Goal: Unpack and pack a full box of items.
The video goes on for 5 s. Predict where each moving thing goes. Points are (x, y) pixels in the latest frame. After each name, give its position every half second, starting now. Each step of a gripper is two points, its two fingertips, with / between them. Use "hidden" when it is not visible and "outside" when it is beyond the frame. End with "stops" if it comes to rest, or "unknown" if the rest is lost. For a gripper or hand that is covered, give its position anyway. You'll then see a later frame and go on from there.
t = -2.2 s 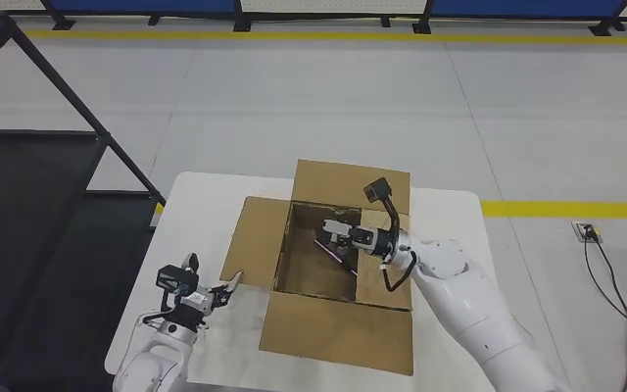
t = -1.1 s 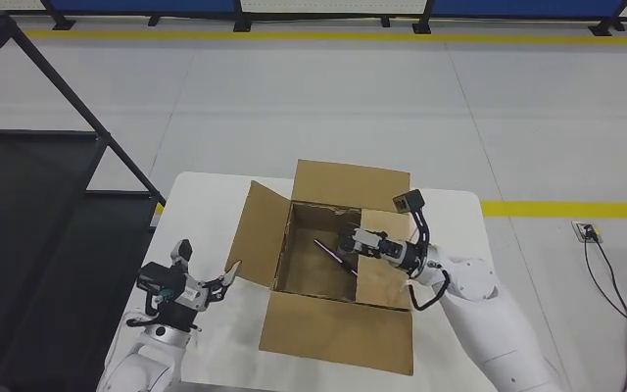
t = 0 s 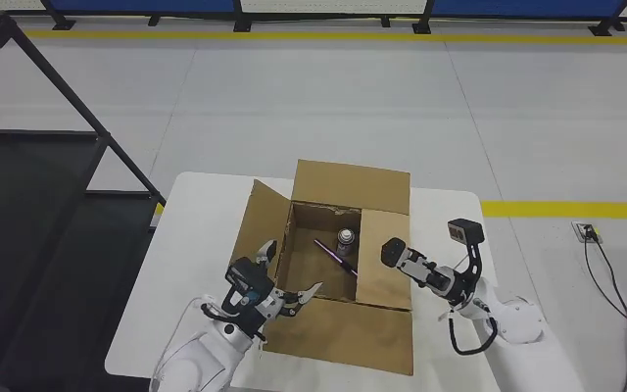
robot's left gripper: (269, 238)/(324, 286) (287, 235)/(342, 276) (306, 236)/(357, 265) (326, 250)/(373, 274) (351, 269)/(389, 281) (364, 262)/(401, 278) (390, 253)/(431, 279) (420, 261)/(464, 291) (430, 271)/(476, 299) (433, 264)/(478, 290) (390, 228)/(431, 254)
robot's right gripper: (405, 266)/(383, 246) (416, 278)/(392, 251) (439, 290)/(412, 257) (440, 295)/(416, 260) (472, 301)/(445, 265) (482, 302)/(452, 266) (513, 298)/(477, 260) (563, 307)/(517, 263) (588, 315)/(538, 270) (592, 307)/(539, 262) (540, 290)/(501, 245)

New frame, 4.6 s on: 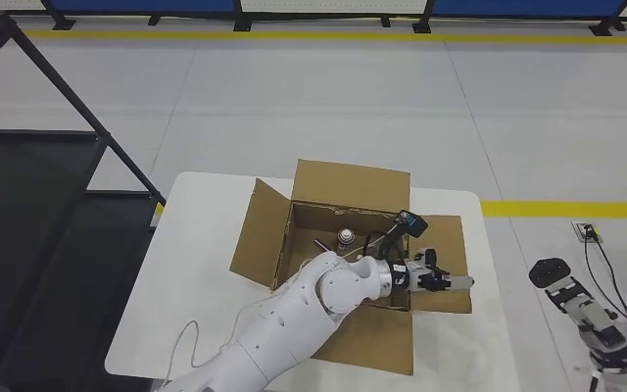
small white bottle: hidden hidden (377, 268) (377, 268) (377, 268) (378, 267) (377, 261) (390, 235) (468, 220) (486, 247) (478, 252)
robot's left gripper: (432, 258)/(476, 284) (369, 224)/(409, 250) (278, 231)/(309, 252) (276, 231)/(307, 252) (253, 226)/(270, 240) stops
robot's right gripper: (592, 307)/(539, 260) (505, 286)/(479, 244) (390, 275)/(407, 243) (372, 277)/(401, 242) (352, 280)/(386, 239) (355, 285)/(387, 246) (368, 271)/(379, 259) (378, 233)/(389, 225) (477, 219)/(493, 219) (484, 246)/(499, 246) (477, 252)/(491, 252)

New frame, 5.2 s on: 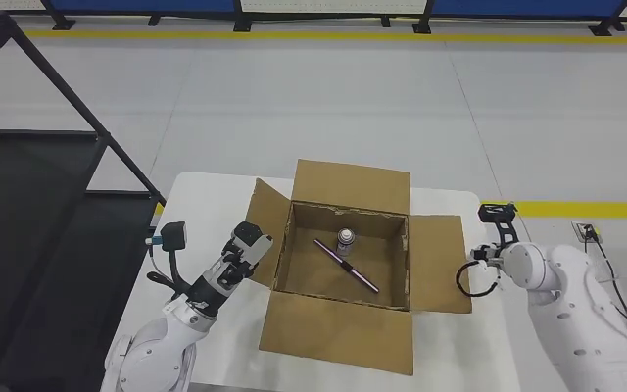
small white bottle: (476, 252) (473, 245) (463, 248) (461, 249) hidden (461, 249) (461, 249) (461, 249) hidden hidden hidden
small spray can: (345, 242) (345, 242) (345, 242) (345, 242) (345, 242) (345, 242) (345, 242) (353, 241) (392, 237) (431, 232) (445, 245)
robot's left gripper: (253, 227)/(269, 240) (253, 227)/(269, 240) (253, 227)/(269, 240) (254, 228)/(270, 242) (234, 222)/(250, 235) (205, 224)/(211, 234) stops
robot's right gripper: (474, 252)/(488, 252) (463, 250)/(494, 251) (463, 248)/(500, 249) (469, 230)/(521, 238) (427, 227)/(490, 217) (347, 258)/(393, 227) (323, 256)/(367, 233) (327, 245)/(351, 235) (329, 235)/(342, 229) (408, 227)/(425, 223) (460, 253)/(477, 254)

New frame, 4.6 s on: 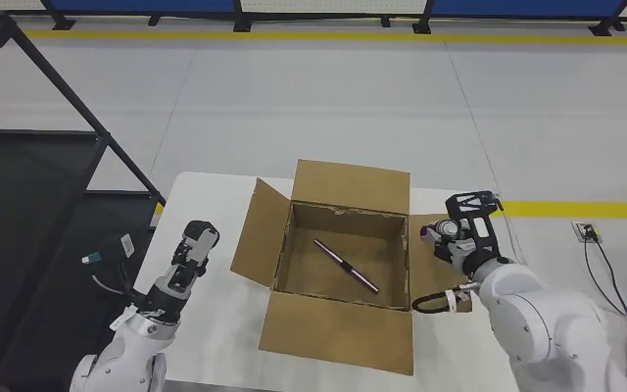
small spray can: (439, 231) (447, 248) (454, 265) (472, 272) (481, 277) (478, 282) (474, 285) stops
robot's right gripper: (430, 230)/(447, 227) (459, 256)/(476, 257) (449, 267)/(464, 267) (461, 270)/(477, 272) (477, 275)/(493, 278) (467, 279)/(482, 282) (459, 280)/(484, 285) (459, 278)/(508, 289) (463, 252)/(533, 256) (344, 272)/(391, 234) (322, 277)/(360, 246)

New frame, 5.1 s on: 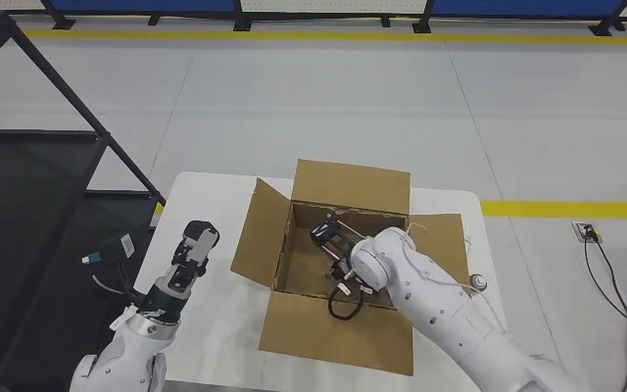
metallic rod with black band: (346, 266) (346, 266) (346, 266) (346, 266) (345, 265) (415, 267) (484, 269) (501, 282) (482, 301) (462, 321) (456, 322)
robot's right gripper: (324, 278)/(358, 249) (333, 271)/(351, 257) (337, 271)/(350, 261) (341, 263)/(342, 262) (338, 262)/(340, 260) (374, 236)/(376, 235) (489, 242)/(492, 242) (488, 302)/(490, 303) (460, 314)/(462, 314) (449, 314)/(451, 314) (448, 310)/(449, 310)

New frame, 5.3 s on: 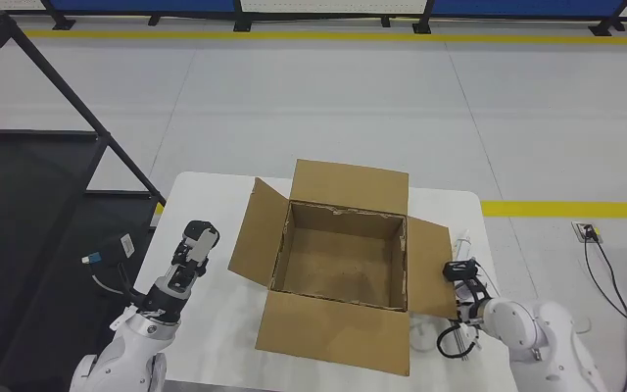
robot's left gripper: (206, 224)/(211, 234) (206, 224)/(211, 234) (205, 224)/(211, 234) (206, 224)/(211, 234) (206, 224)/(211, 234) (206, 224)/(211, 234) (205, 224)/(211, 234) (155, 218)/(150, 220) (156, 221)/(149, 221) (154, 223)/(145, 224) (193, 231)/(192, 244)
robot's right gripper: (446, 311)/(450, 311) (447, 313)/(451, 313) (442, 313)/(456, 312) (443, 309)/(458, 308) (453, 302)/(478, 301) (458, 276)/(500, 282) (462, 256)/(487, 260) (461, 256)/(486, 258) (439, 253)/(464, 253) (418, 254)/(446, 252) (409, 251)/(438, 249)

